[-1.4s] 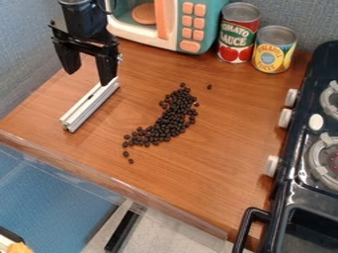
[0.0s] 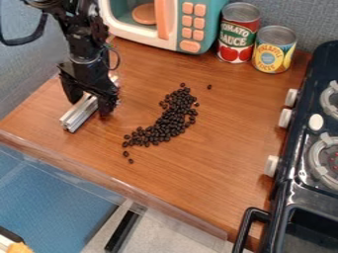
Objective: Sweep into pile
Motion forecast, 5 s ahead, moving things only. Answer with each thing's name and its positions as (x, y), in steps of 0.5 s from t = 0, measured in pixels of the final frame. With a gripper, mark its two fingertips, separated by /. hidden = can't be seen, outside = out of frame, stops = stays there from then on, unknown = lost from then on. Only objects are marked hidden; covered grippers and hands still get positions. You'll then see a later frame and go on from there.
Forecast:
silver aluminum bar: (90, 104) (97, 100) (97, 101) (91, 113) (84, 125) (89, 126) (94, 127) (99, 129) (108, 127) (111, 127) (110, 127)
black robot gripper: (74, 102)/(105, 115) (87, 97)/(105, 104) (87, 100)/(104, 106) (80, 114)/(99, 119) (73, 127)/(93, 133) (78, 129)/(98, 133) (83, 131)/(103, 134) (88, 132)/(108, 135) (97, 130)/(117, 132) (101, 130)/(122, 131) (99, 130)/(121, 130)

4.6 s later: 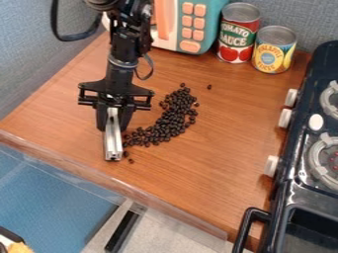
silver aluminum bar: (112, 127) (111, 127) (115, 127) (125, 129) (135, 129) (151, 122) (162, 113) (159, 101) (149, 87) (136, 90) (122, 104)
pile of black beans: (167, 121) (168, 121) (168, 121) (169, 121) (171, 120) (179, 119) (185, 116) (188, 114) stops
black robot gripper: (101, 130)/(123, 131) (100, 131)/(122, 130) (105, 132)/(125, 130) (115, 133)/(135, 131) (126, 134)/(146, 131) (142, 128)/(162, 123) (155, 118)/(173, 113) (152, 107)/(171, 102) (141, 94)/(160, 89) (128, 97)/(147, 92) (112, 110)/(133, 107)

